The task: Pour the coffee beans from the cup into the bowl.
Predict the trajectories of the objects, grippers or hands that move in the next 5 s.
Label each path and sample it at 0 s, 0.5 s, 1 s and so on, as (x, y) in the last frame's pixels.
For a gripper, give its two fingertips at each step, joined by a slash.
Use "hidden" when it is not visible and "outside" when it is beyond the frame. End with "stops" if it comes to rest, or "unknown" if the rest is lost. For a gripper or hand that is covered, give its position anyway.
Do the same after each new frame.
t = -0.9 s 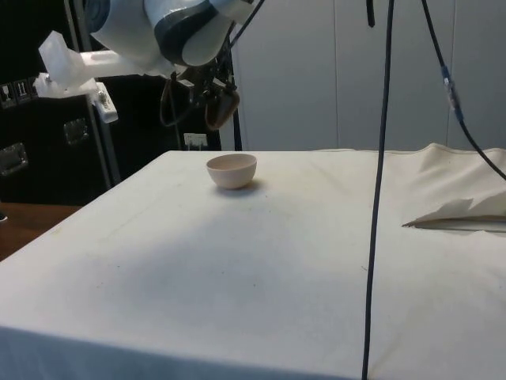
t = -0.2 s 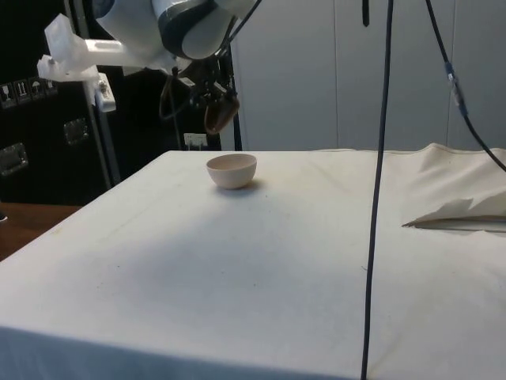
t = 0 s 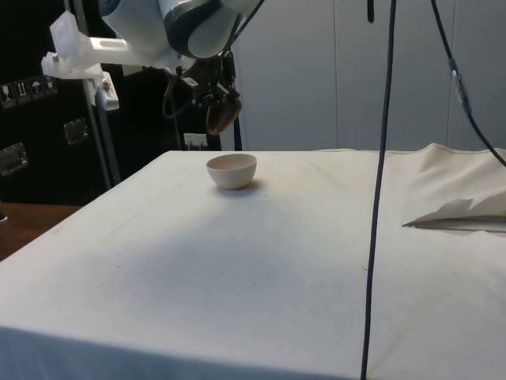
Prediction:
small brown wooden cup: (223, 114) (224, 116) (219, 120) (214, 124) (209, 128) (204, 131) (201, 136) (198, 141) (194, 148) (189, 158) (184, 167)
robot gripper: (223, 103)/(228, 100) (224, 106)/(229, 103) (218, 110)/(223, 107) (213, 115)/(218, 112) (206, 118)/(211, 116) (202, 122)/(207, 119) (199, 127)/(204, 123) (196, 132)/(200, 129) (193, 139)/(197, 136) (189, 148)/(192, 145) (185, 158)/(188, 154)

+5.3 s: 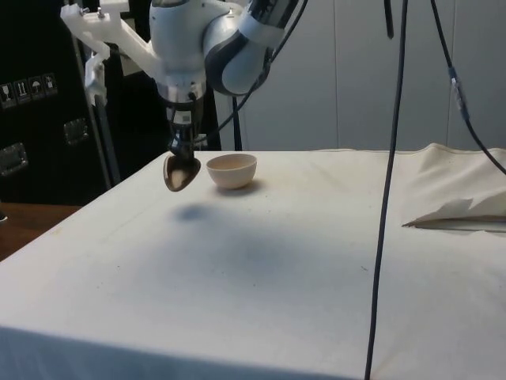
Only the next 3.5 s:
small brown wooden cup: (181, 173) (177, 182) (174, 191) (171, 201) (170, 210) stops
robot gripper: (183, 163)/(186, 160) (179, 173)/(182, 170) (177, 183)/(180, 179) (174, 193)/(178, 186) (171, 203)/(179, 187) (166, 188)/(175, 170) (161, 165)/(170, 149) (158, 146)/(168, 131)

